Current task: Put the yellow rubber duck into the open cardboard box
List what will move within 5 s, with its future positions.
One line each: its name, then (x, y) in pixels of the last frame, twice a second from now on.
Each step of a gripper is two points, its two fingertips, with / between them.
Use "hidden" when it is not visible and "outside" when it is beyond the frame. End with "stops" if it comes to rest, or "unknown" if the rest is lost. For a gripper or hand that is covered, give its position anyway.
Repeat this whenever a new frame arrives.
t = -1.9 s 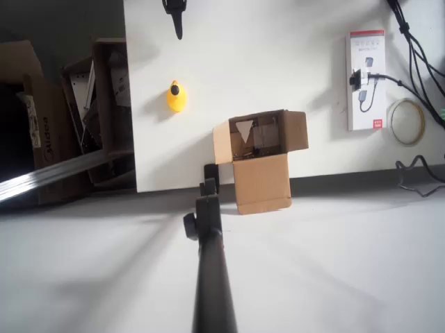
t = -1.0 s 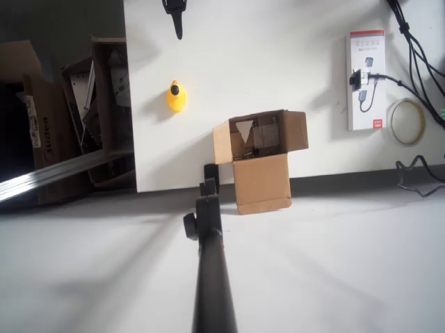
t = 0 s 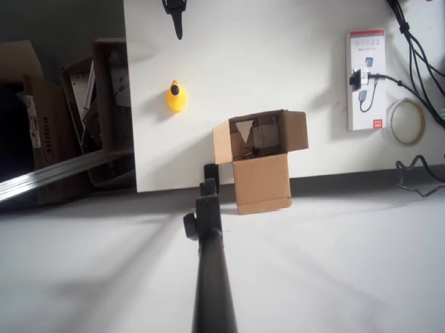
black robot gripper: (180, 39)/(180, 37) (180, 39)/(180, 38) (175, 38)/(175, 36) (166, 35)/(166, 33) (159, 36)/(159, 34) (164, 54)/(164, 54) (167, 65)/(169, 72) (170, 76)/(174, 90) (172, 86)/(177, 103) (176, 92)/(179, 103) (182, 93)/(184, 100)

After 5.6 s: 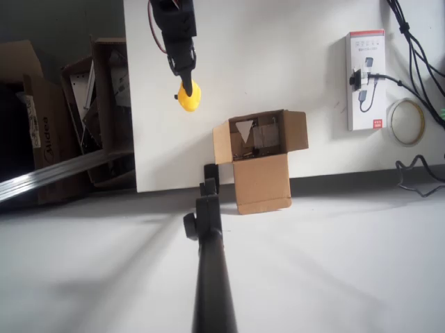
yellow rubber duck: (189, 94) (222, 110) (242, 122) (244, 125) (244, 146) stops
black robot gripper: (189, 95)/(191, 96) (222, 109)/(222, 110) (244, 121)/(243, 122) (246, 124)/(245, 125) (245, 118)/(250, 130) (241, 115)/(241, 114) (216, 85)/(216, 84) (176, 46)/(176, 45) outside (163, 6)/(163, 4) (167, 20)/(167, 19)

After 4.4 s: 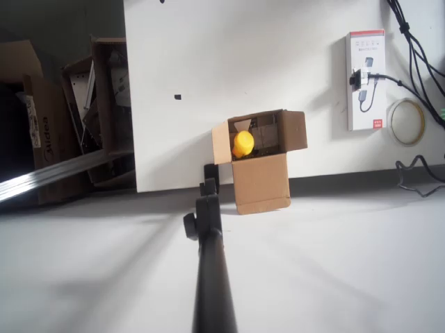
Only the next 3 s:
black robot gripper: (162, 3)/(162, 1) (166, 17)/(166, 16) (171, 32)/(171, 30) (177, 37)/(177, 36) stops

